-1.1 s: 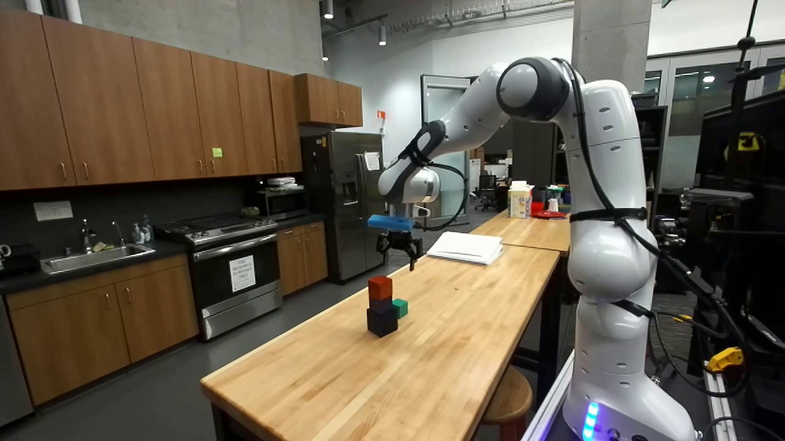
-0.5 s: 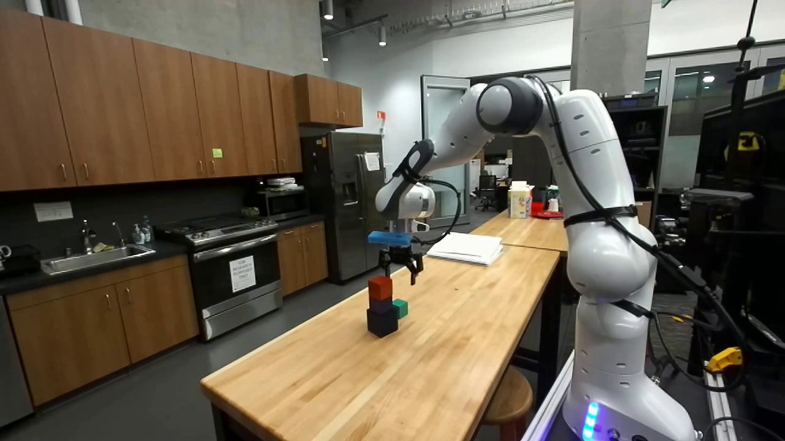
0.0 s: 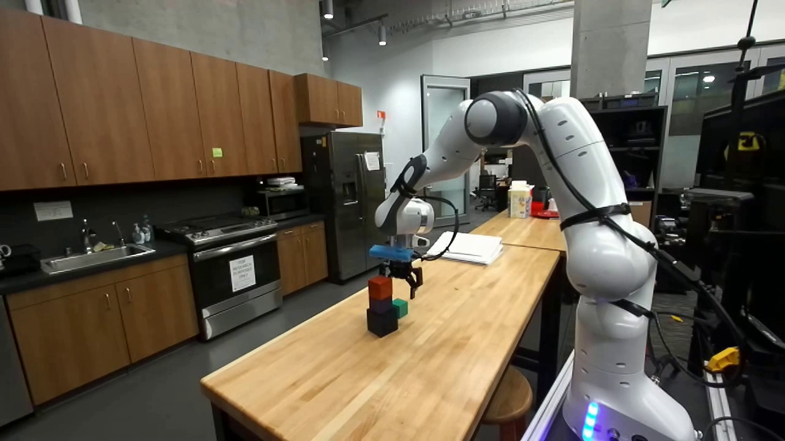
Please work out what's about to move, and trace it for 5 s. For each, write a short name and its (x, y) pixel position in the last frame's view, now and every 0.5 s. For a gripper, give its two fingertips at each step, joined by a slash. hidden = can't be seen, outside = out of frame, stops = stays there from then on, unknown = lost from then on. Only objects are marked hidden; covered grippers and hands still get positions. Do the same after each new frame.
green cube: (400, 307) (399, 308) (395, 307) (393, 291) (390, 278) (387, 265) (384, 253) (386, 255) (388, 260) (384, 264) (380, 269)
gripper: (412, 298)/(389, 294) (411, 305)/(390, 300) (405, 306)/(393, 303) (402, 292)/(391, 289) (401, 270)/(389, 268) (398, 253)/(384, 252) (390, 248)/(377, 250) (389, 254)/(378, 257) (389, 257)/(380, 261) (385, 261)/(376, 266) (381, 265)/(373, 270)

